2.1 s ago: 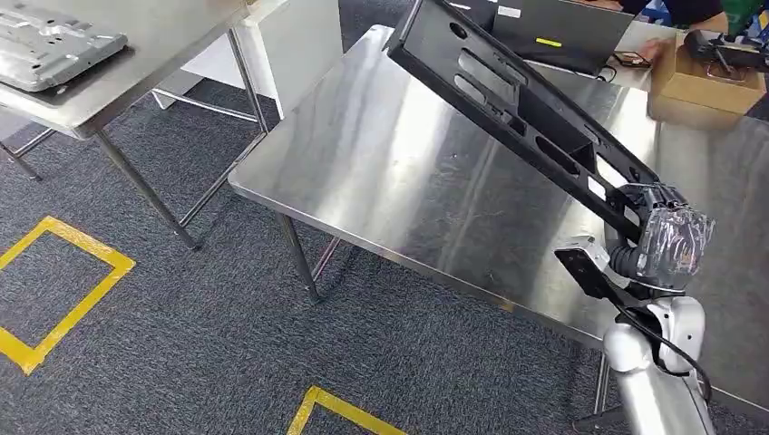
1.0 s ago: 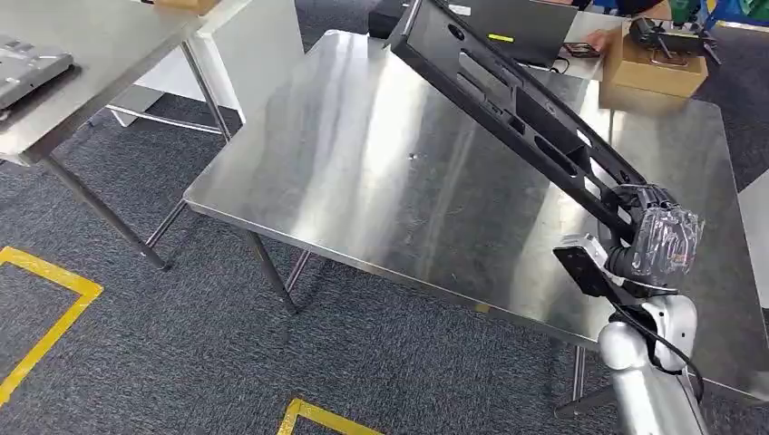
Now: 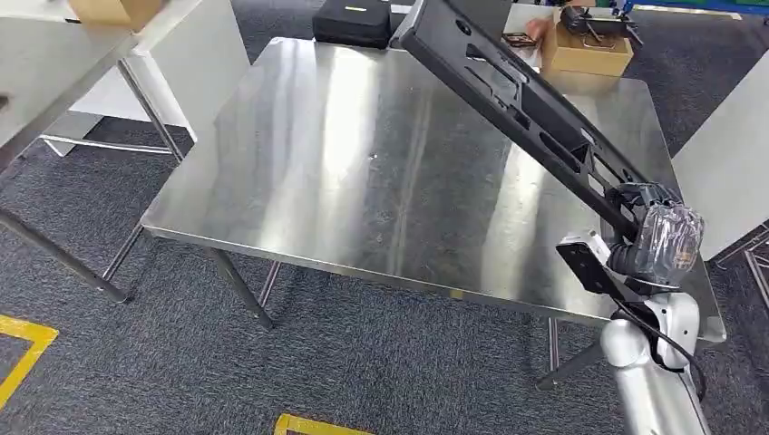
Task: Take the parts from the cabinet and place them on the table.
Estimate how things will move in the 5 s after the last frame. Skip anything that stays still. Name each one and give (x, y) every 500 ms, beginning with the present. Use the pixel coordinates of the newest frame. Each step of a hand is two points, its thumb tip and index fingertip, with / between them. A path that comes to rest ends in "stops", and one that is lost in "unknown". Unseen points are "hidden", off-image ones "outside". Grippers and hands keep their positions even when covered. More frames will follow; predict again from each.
black plastic panel: (537, 115) (547, 143) (558, 170) (531, 182) (494, 190) (458, 198) (451, 199) stops
five-fingered robot hand: (607, 215)/(616, 187) (611, 221)/(622, 197) (616, 226)/(627, 206) (588, 226)/(596, 203) (552, 225)/(555, 196) (517, 224)/(514, 190) (512, 228)/(513, 190) (514, 226)/(534, 177) (520, 216)/(562, 149) (558, 293)/(619, 203) (571, 348)/(605, 268)

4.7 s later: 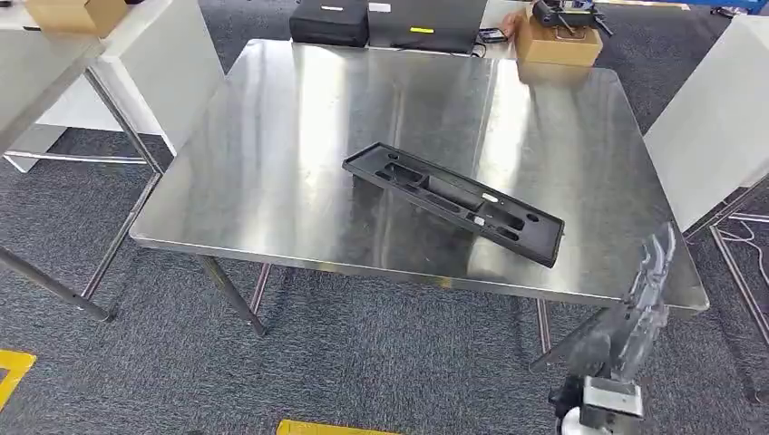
black plastic panel: (451, 199) (451, 199) (437, 190) (435, 181) (433, 162) (437, 140) (439, 117) (437, 92) (434, 67) (431, 54) (427, 44)
five-fingered robot hand: (579, 345)/(649, 243) (565, 350)/(576, 285) (556, 338)/(564, 273) (558, 342)/(562, 276) (552, 358)/(552, 291) (550, 368)/(567, 352) outside outside outside outside outside

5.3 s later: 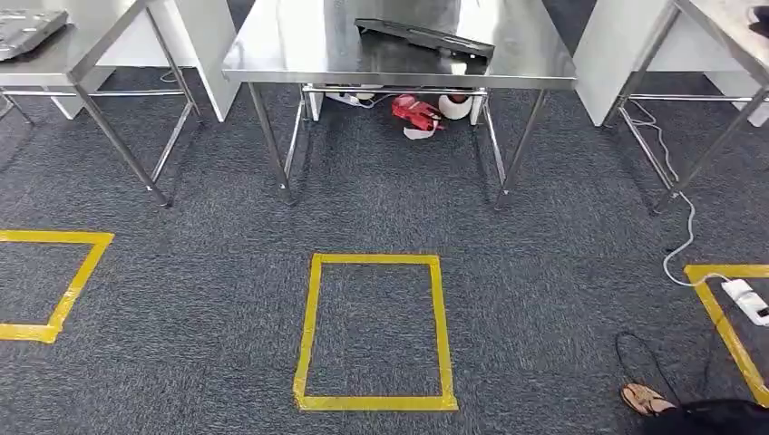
black plastic panel: (424, 38) (434, 20) (432, 12) (428, 11) (443, 13) (473, 13) (518, 17) (587, 30) (656, 47) (724, 60) hidden

